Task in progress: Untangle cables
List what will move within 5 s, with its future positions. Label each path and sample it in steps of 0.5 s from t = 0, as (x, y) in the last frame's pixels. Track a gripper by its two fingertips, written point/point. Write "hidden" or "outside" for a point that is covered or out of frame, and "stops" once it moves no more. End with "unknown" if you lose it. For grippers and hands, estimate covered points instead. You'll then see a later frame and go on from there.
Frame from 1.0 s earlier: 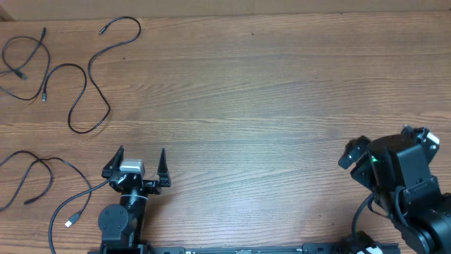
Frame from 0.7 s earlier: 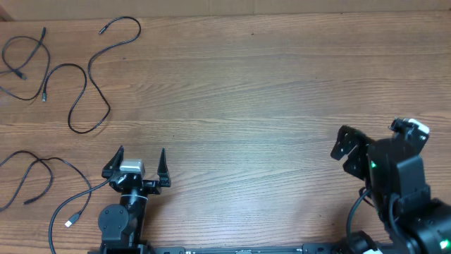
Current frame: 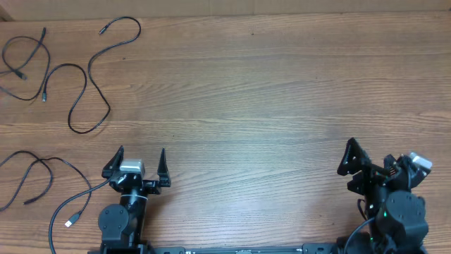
robot's right gripper: (353, 142)/(387, 157) (351, 135)/(381, 143) (349, 135)/(378, 145) (351, 135)/(380, 147) (342, 137)/(375, 145) (326, 141)/(364, 141) stops

